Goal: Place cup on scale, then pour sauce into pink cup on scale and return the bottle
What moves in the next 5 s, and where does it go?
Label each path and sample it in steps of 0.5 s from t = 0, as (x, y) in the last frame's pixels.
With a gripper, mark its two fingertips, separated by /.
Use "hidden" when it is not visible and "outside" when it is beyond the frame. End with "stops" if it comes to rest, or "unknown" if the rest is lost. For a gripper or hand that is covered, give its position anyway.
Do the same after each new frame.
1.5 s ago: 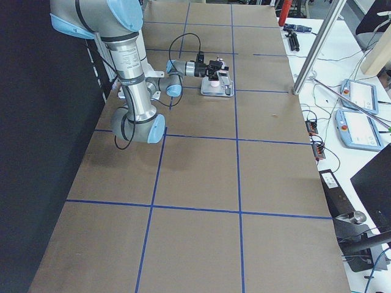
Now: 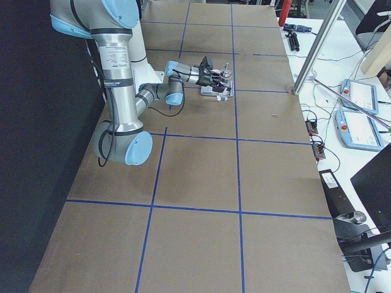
clear glass sauce bottle: (224, 85) (224, 100) (224, 115) (223, 122) (222, 123) (221, 123) (221, 123) stops
robot's right gripper: (229, 82)/(231, 89) (229, 98)/(230, 107) (230, 114)/(230, 123) (229, 121)/(230, 130) (228, 121)/(229, 130) (227, 120)/(227, 129) (226, 120)/(227, 128) stops

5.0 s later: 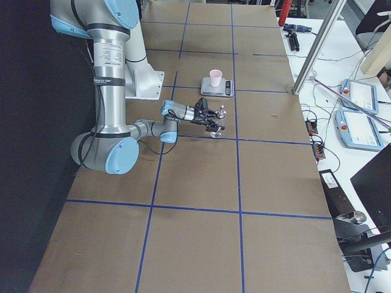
robot's right gripper: (223, 120)/(225, 128) (222, 119)/(224, 130) (221, 117)/(224, 128) (221, 114)/(224, 125) (220, 116)/(223, 128) (217, 118)/(220, 129) (212, 119)/(215, 130) (205, 116)/(208, 128) (199, 106)/(203, 118) (200, 97)/(204, 110) (208, 102)/(212, 116)

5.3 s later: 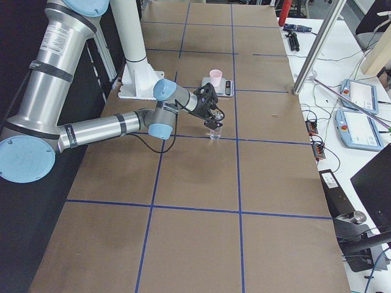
robot's right gripper: (215, 109)/(220, 124) (221, 121)/(224, 140) (215, 133)/(217, 152) (211, 145)/(215, 164) (203, 164)/(205, 185) (198, 182)/(197, 204) (198, 184)/(196, 206) (201, 182)/(200, 204) (203, 180)/(203, 202) (206, 179)/(205, 201) (207, 178)/(206, 200)

